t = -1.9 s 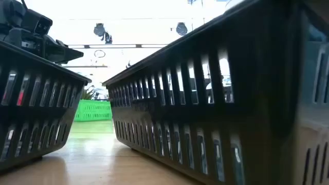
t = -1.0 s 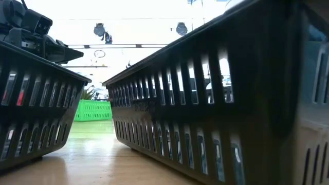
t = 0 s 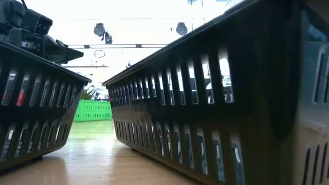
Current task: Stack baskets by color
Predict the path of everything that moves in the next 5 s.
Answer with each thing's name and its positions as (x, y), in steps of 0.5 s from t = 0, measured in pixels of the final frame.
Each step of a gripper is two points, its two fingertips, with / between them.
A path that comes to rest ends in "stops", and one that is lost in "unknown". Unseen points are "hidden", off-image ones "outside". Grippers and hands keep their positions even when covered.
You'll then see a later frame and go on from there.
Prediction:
robot's right gripper: (261, 45)/(261, 45) (261, 45)/(261, 45) (261, 45)/(261, 45) (261, 45)/(261, 45) (261, 45)/(261, 45) (261, 45)/(261, 45) (261, 40)/(261, 40) (260, 15)/(260, 15) outside outside outside

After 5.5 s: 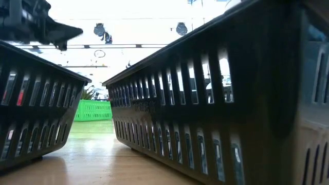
robot's left gripper: (83, 29)/(82, 28) outside outside (131, 3)/(130, 2) (134, 4)/(133, 2) (135, 1)/outside (135, 1)/outside outside outside (153, 2)/(153, 1) (153, 2)/(153, 1)
robot's right gripper: outside (229, 10)/(229, 10) (231, 13)/(231, 13) (230, 13)/(230, 13) (224, 17)/(224, 17) (218, 36)/(218, 36) (248, 60)/(246, 63) (284, 61)/(277, 66) (276, 81)/(271, 84) (263, 101)/(259, 102) (263, 107)/(263, 107)

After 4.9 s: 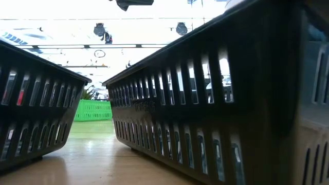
green slotted plastic basket: hidden hidden hidden hidden hidden hidden (254, 77) (240, 48) (226, 22) (217, 14) (206, 10)
robot's left gripper: (153, 2)/(153, 1) (153, 2)/(153, 1) outside outside outside outside outside outside outside outside outside
robot's right gripper: (264, 109)/(263, 109) (267, 103)/(267, 103) (260, 82)/(260, 82) (272, 82)/(272, 82) (284, 98)/(276, 98) (284, 112)/(281, 112) (261, 72)/(261, 72) (259, 42)/(259, 42) (250, 13)/(249, 13) outside (225, 0)/(224, 0)

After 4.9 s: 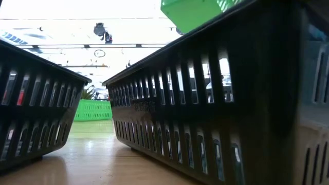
green slotted plastic basket: (207, 10) (205, 10) (204, 9) (203, 9) (201, 8) (198, 6) (186, 5) hidden hidden hidden hidden

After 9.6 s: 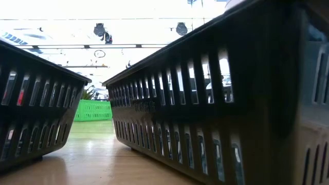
black slotted plastic basket: (231, 100) (231, 100) (231, 100) (231, 100) (234, 93) (233, 88) (215, 53) (179, 8) (178, 2) (173, 6) (163, 10)
robot's right gripper: outside outside outside outside outside/(308, 74) outside/(308, 100) (311, 34)/(308, 35) outside outside outside outside

